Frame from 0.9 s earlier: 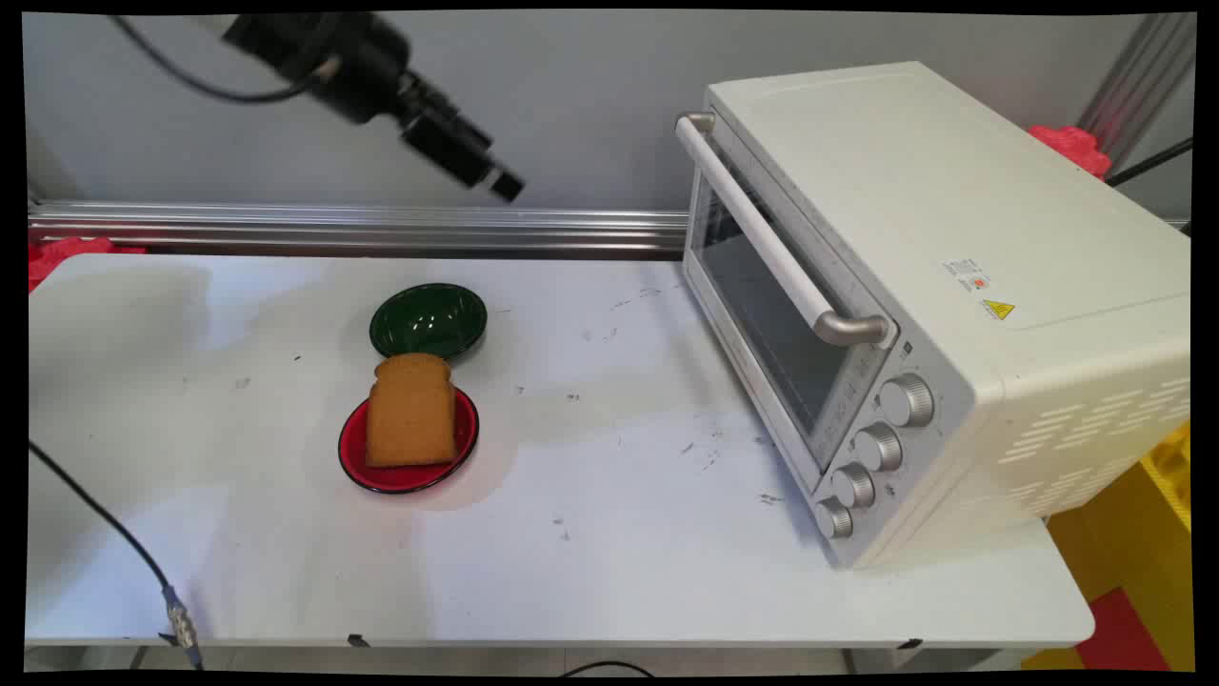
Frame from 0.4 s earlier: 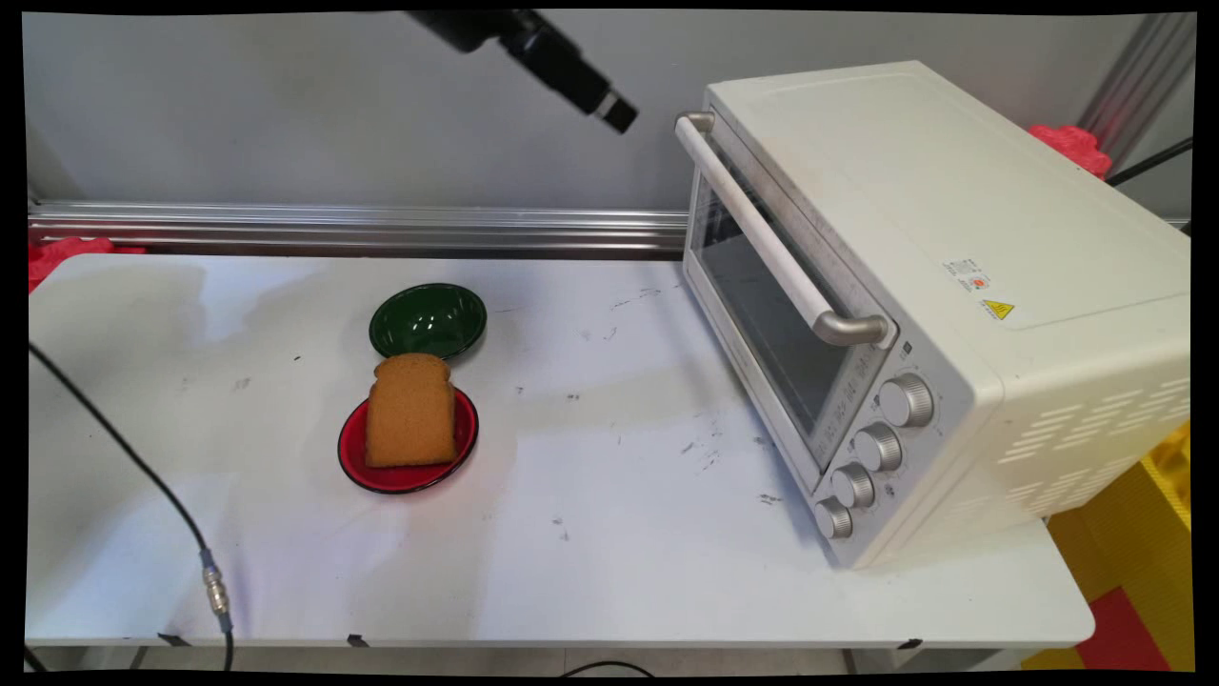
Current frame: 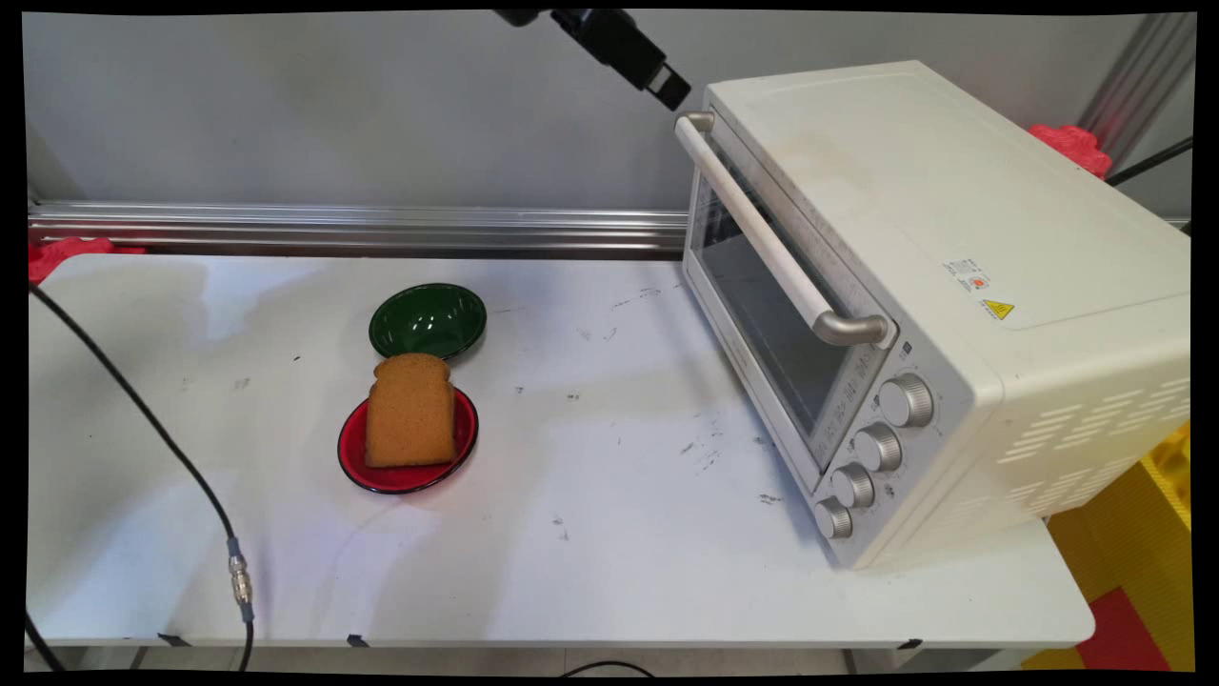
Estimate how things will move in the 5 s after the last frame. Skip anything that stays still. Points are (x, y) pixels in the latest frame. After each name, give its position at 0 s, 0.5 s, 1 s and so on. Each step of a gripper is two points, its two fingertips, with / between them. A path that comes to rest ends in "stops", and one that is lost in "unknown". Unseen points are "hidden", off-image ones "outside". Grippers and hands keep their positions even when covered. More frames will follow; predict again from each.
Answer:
oven door with handle: (769, 290) (769, 290) (769, 290) (769, 290) (769, 290) (769, 290) (769, 290) (769, 290) (768, 290) (755, 295) (735, 302)
robot gripper: (678, 103)/(686, 93) (681, 101)/(689, 92) (690, 111)/(697, 102) (708, 127)/(714, 118) (733, 144)/(739, 134) (748, 166)/(752, 156) (760, 186)/(764, 177) (765, 198)/(770, 188) (764, 210)/(770, 200) (743, 226)/(749, 216) (712, 244)/(717, 235)

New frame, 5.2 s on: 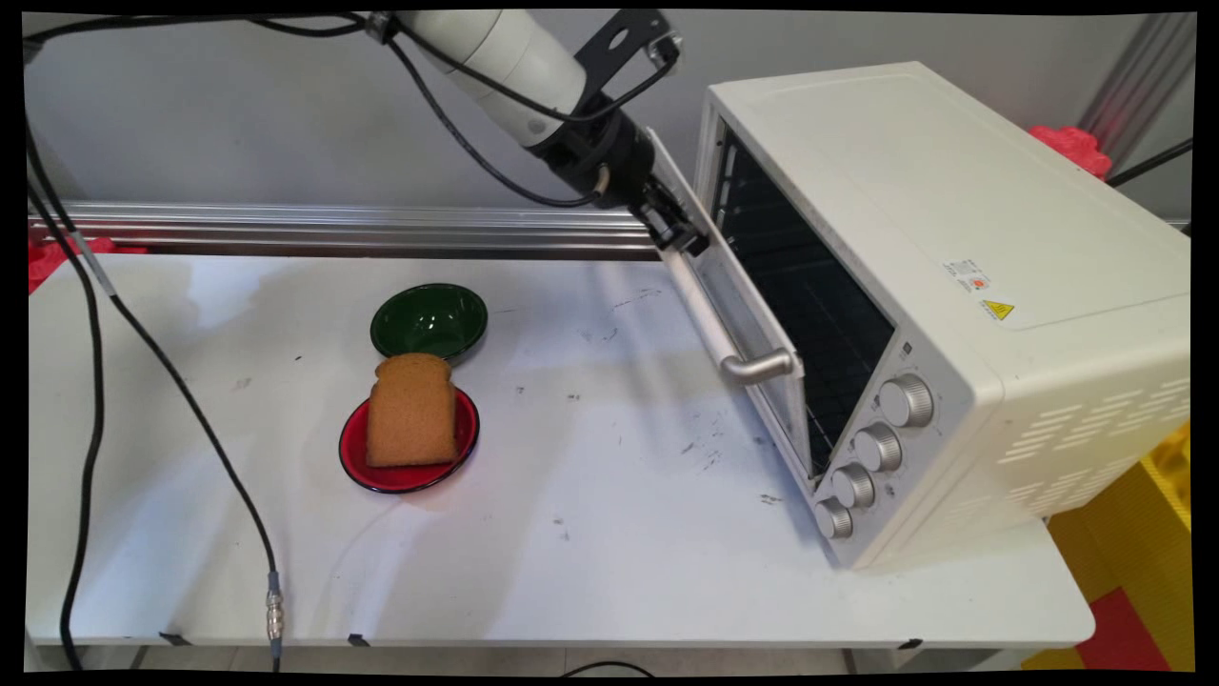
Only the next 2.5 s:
oven door with handle: (728, 305) (712, 314) (697, 323) (685, 332) (674, 340) (669, 344)
robot gripper: (699, 252)/(705, 242) (667, 269)/(673, 260) (641, 285)/(649, 276) (621, 302)/(628, 292) (602, 320)/(608, 308) (595, 328)/(601, 317)

